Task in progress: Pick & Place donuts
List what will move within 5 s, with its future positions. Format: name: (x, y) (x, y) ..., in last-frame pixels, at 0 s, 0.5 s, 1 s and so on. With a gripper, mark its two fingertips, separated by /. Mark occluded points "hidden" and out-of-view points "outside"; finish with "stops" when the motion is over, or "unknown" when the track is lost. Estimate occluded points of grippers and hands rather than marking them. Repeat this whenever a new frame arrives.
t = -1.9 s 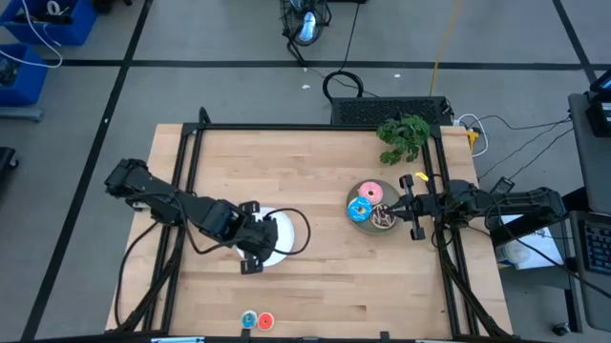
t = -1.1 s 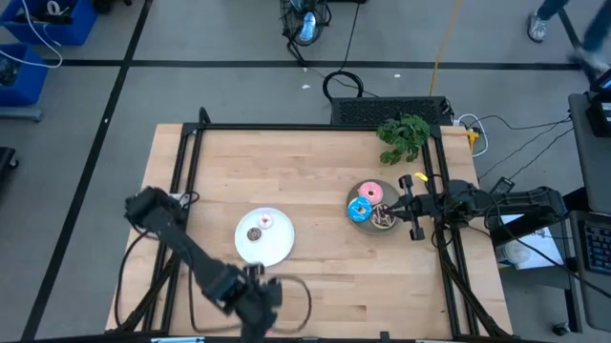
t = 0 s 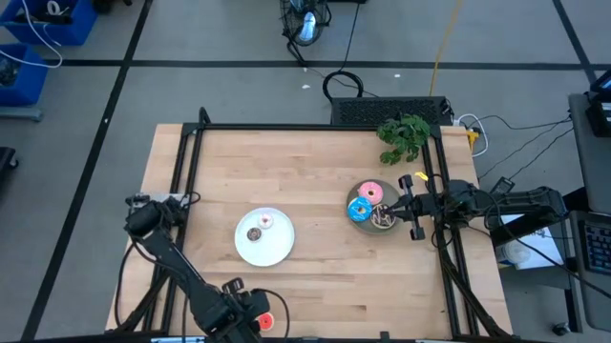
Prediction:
small blue donut: hidden (249, 319) hidden hidden hidden hidden hidden hidden (247, 270) (249, 263) hidden
robot's left gripper: (252, 307)/(257, 321) (251, 308)/(255, 332) (250, 309)/(254, 332) (251, 309)/(254, 332) (250, 310)/(253, 334) (249, 314)/(251, 328) (246, 315)/(248, 324) (245, 294)/(247, 303) (246, 263)/(248, 272) (248, 261)/(250, 271) (263, 237)/(265, 246)

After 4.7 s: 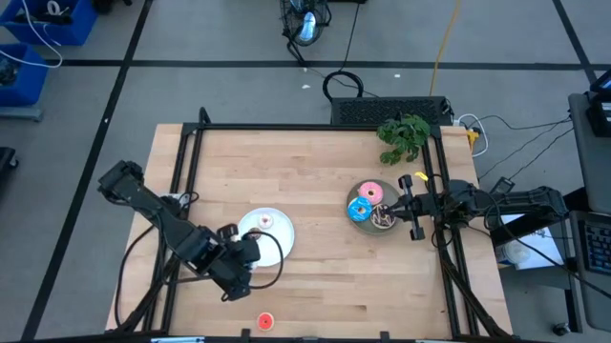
small blue donut: (250, 262) hidden hidden hidden hidden hidden hidden hidden hidden (279, 229) (279, 229)
robot's left gripper: (251, 259)/(253, 268) (270, 220)/(271, 229) (281, 220)/(280, 228) (282, 224)/(282, 232) (280, 226)/(280, 234) (281, 225)/(281, 238) (276, 220)/(277, 241) (263, 253)/(265, 269) (263, 290)/(263, 291) (273, 303)/(273, 304) (280, 314)/(280, 314)

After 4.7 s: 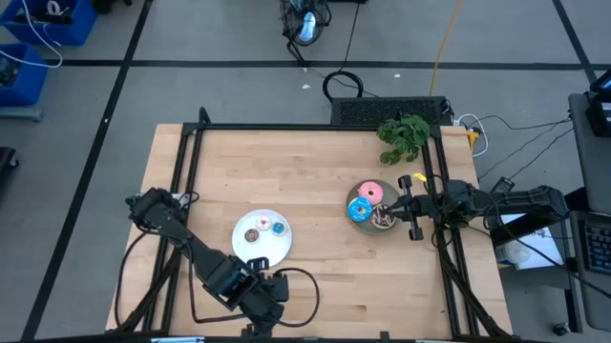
robot's left gripper: (274, 304)/(274, 304) (279, 319)/(279, 319) (287, 337)/(287, 338) (280, 322)/(281, 327) (275, 322)/outside (270, 312)/(272, 341) (265, 304)/(267, 333) (268, 307)/(269, 336) (268, 311)/(268, 330) (264, 306)/(265, 318) (271, 292)/(270, 308)

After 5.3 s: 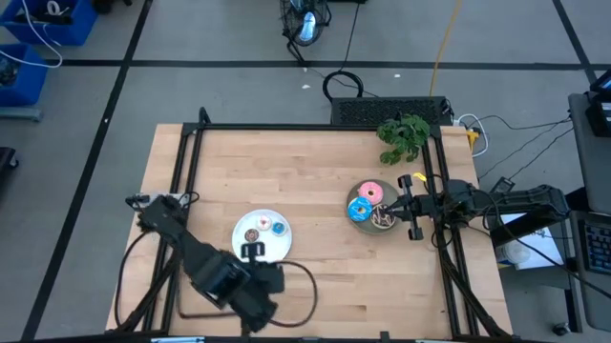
robot's left gripper: (269, 279)/(269, 292) (249, 242)/(252, 252) (262, 248)/(264, 257) (268, 237)/(270, 246) (270, 235)/(273, 244) (269, 233)/(272, 242) (268, 239)/(270, 247) (269, 238)/(271, 250) (269, 235)/(272, 253) (264, 226)/(265, 241) (274, 218)/(274, 219)

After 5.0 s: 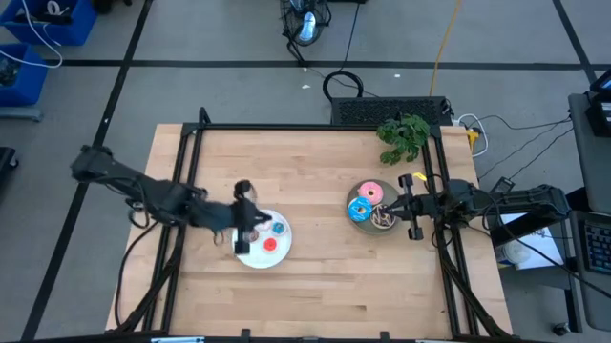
robot's left gripper: (274, 218)/(274, 219) (255, 201)/(255, 201) (247, 204)/(247, 204) (241, 204)/(241, 204) stops
robot's right gripper: (382, 210)/(382, 210) (383, 208)/(383, 208) (384, 206)/(384, 206) (383, 196)/(383, 196) stops

